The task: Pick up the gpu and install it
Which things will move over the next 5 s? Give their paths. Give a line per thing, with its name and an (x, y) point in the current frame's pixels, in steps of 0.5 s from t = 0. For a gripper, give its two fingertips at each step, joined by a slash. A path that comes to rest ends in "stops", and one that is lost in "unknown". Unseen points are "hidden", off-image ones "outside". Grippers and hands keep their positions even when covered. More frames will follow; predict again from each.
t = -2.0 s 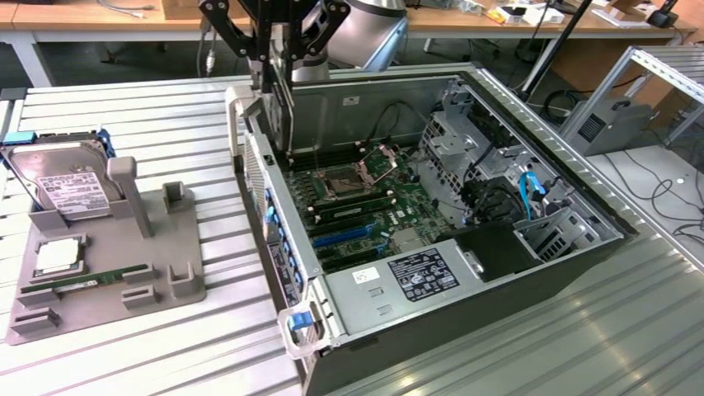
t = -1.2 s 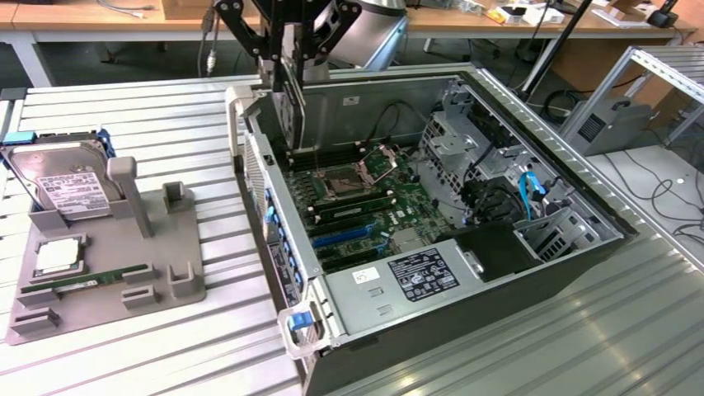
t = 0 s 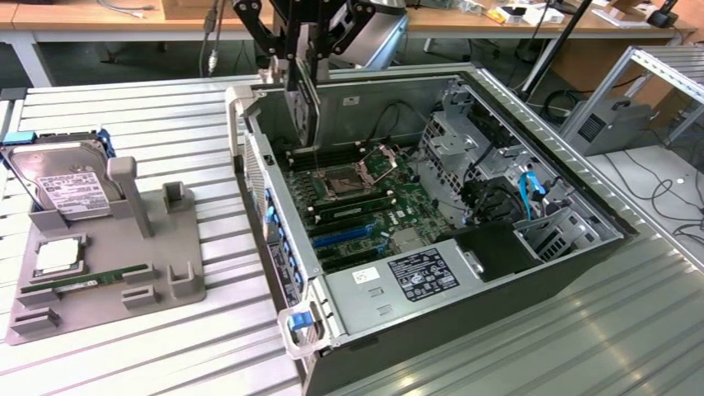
graphics card: (301, 100) (306, 100) (311, 99) (316, 98) (321, 98) (328, 97) (336, 96) (343, 95) (351, 95) (357, 95) (365, 97)
gripper: (308, 84)/(292, 85) (313, 84)/(297, 85) (317, 83)/(303, 84) (322, 83)/(308, 84) (327, 83)/(313, 83) (333, 82)/(318, 83) (339, 82)/(325, 82) (347, 81)/(333, 82) (355, 81)/(342, 81) (361, 81)/(347, 81) (367, 84)/(354, 85)

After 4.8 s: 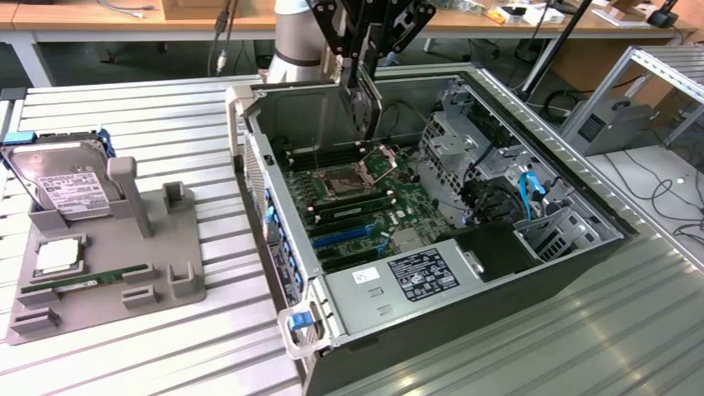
graphics card: (361, 96) (371, 98) (381, 100) (389, 104) (397, 107) (402, 109) (405, 113) (407, 117) (408, 121) (409, 125) (409, 130)
gripper: (365, 82)/(351, 83) (370, 86)/(357, 86) (386, 87)/(373, 87) (395, 91)/(382, 91) (403, 94)/(390, 95) (408, 97)/(396, 98) (416, 100)/(404, 101) (419, 103)/(408, 104) (419, 108)/(408, 109) (418, 116)/(407, 117) (418, 121)/(407, 122)

